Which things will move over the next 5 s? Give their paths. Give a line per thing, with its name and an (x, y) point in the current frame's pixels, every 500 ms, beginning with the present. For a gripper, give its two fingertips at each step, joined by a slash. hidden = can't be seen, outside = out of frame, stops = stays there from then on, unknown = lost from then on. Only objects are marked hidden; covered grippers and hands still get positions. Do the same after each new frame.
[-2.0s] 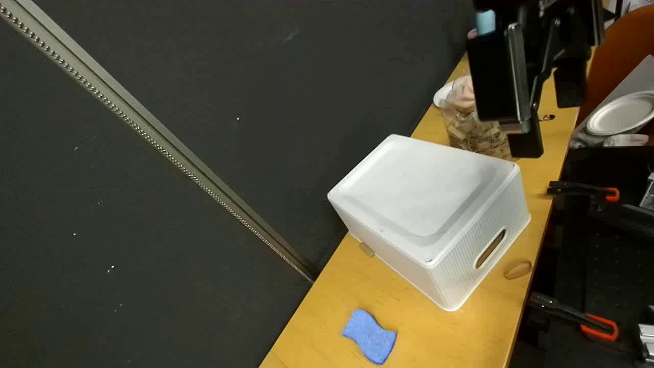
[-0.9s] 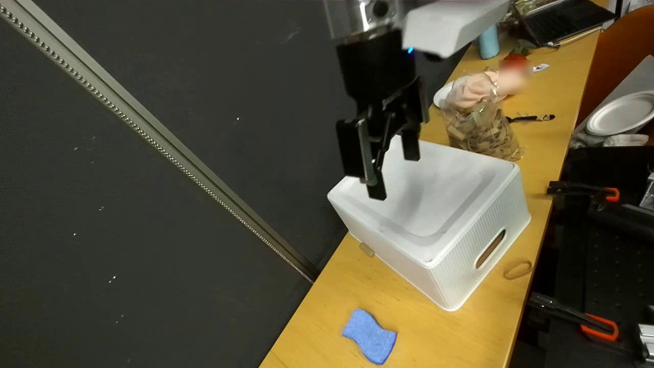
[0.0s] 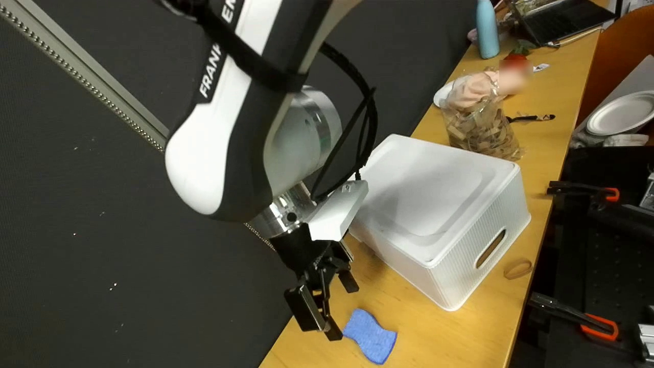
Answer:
pink cloth: hidden hidden hidden hidden hidden hidden hidden hidden hidden (310, 351) (301, 278)
gripper: (354, 291)/(338, 334) (356, 313)/(353, 362) (347, 341)/outside (350, 332)/outside (351, 365)/outside outside outside outside outside (280, 345)/(281, 351) (269, 265)/(269, 271)

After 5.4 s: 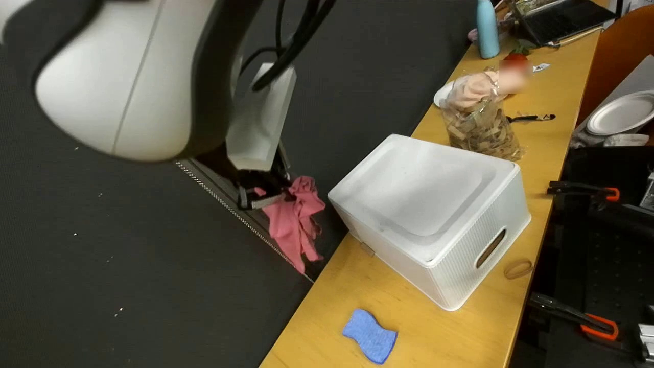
pink cloth: (293, 220) (343, 127) (419, 51) (454, 50) (478, 62) (483, 73) (504, 86) (523, 108) (527, 112) stops
gripper: (292, 191)/(291, 197) (345, 98)/(343, 103) (427, 20)/(425, 25) (488, 7)/(484, 11) (493, 39)/(490, 41) (490, 57)/(487, 59) (512, 65)/(508, 67) (516, 77)/(504, 83) (511, 61)/(486, 75) (445, 46)/(423, 61) (364, 96)/(348, 116)

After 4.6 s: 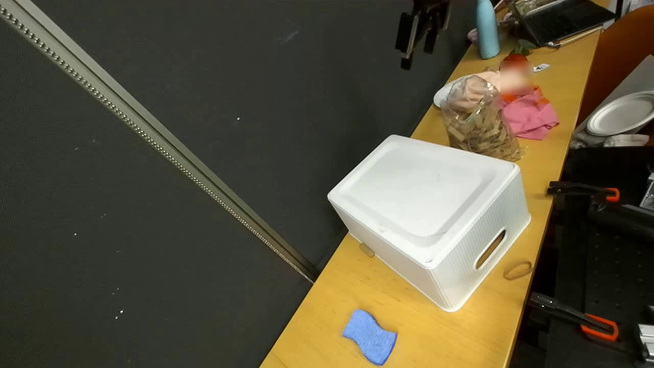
blue sponge: (370, 336) (370, 336) (370, 336) (370, 336) (370, 336) (370, 336) (370, 336) (370, 336) (368, 337) (365, 336) (356, 330)
gripper: (429, 52)/(408, 68) (348, 113)/(332, 135) (288, 228)/(273, 268) (300, 252)/(293, 288) (316, 280)/(313, 320) (323, 274)/(325, 318) (343, 289)/(348, 335) (368, 304)/(374, 350) (374, 309)/(379, 355) (374, 321)/(379, 367) (374, 333)/(376, 355)

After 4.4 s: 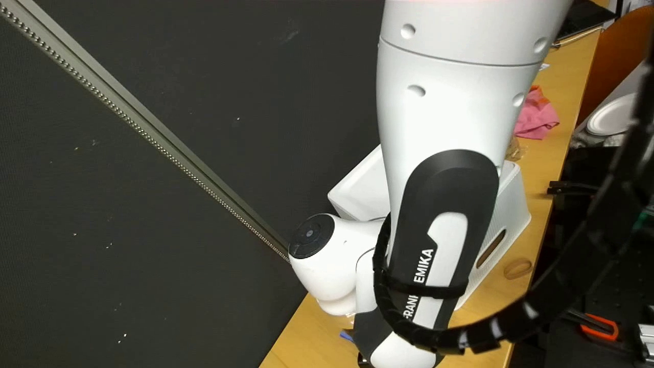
blue sponge: (367, 337) (358, 331) (348, 325) (340, 296) (333, 222) (380, 178) (419, 180) (434, 187) (443, 196) stops
gripper: (374, 320)/(379, 365) (374, 330)/(376, 357) (369, 339)/(370, 347) (344, 306)/(344, 312) (339, 233)/(338, 239) (389, 189)/(388, 194) (429, 192)/(428, 197) (440, 194)/(437, 201) (443, 181)/(429, 206) (441, 171)/(423, 205) (442, 172)/(423, 206)

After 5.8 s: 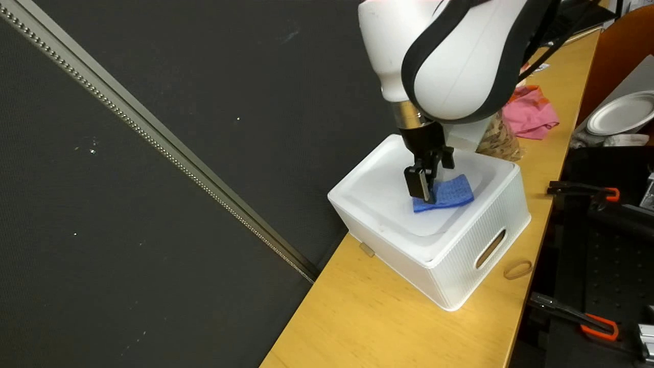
blue sponge: (445, 194) (445, 194) (445, 194) (442, 192) (440, 192) (438, 197) (436, 197) (430, 183) (410, 184) (402, 194) (415, 171)
gripper: (448, 168)/(431, 200) (454, 176)/(439, 209) (454, 185)/(443, 209) (446, 186)/(439, 202) (443, 188)/(439, 198) (440, 198)/(436, 209) (438, 197)/(434, 208) (438, 175)/(433, 184) (409, 183)/(404, 192) (405, 193)/(400, 202) (424, 163)/(418, 172)

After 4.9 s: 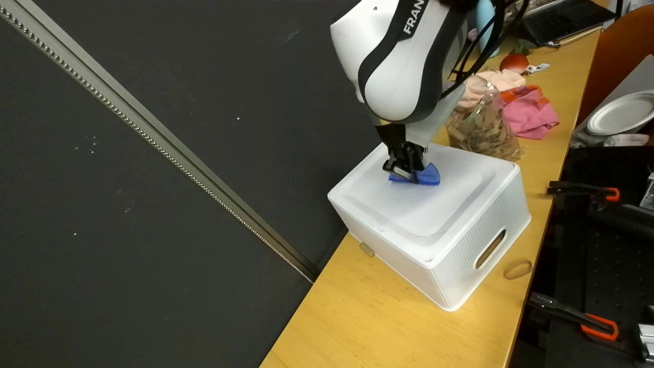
blue sponge: (416, 175) (411, 164) (391, 189) (387, 176) (385, 174) (385, 177) (396, 191) (426, 190) (434, 179) (430, 146) (428, 99)
gripper: (420, 172)/(415, 180) (416, 161)/(410, 169) (396, 186)/(391, 195) (390, 178)/(385, 186) (393, 159)/(387, 166) (393, 170)/(387, 178) (394, 190)/(388, 199) (438, 190)/(432, 200) (440, 170)/(433, 180) (428, 159)/(421, 168) (422, 102)/(415, 110)

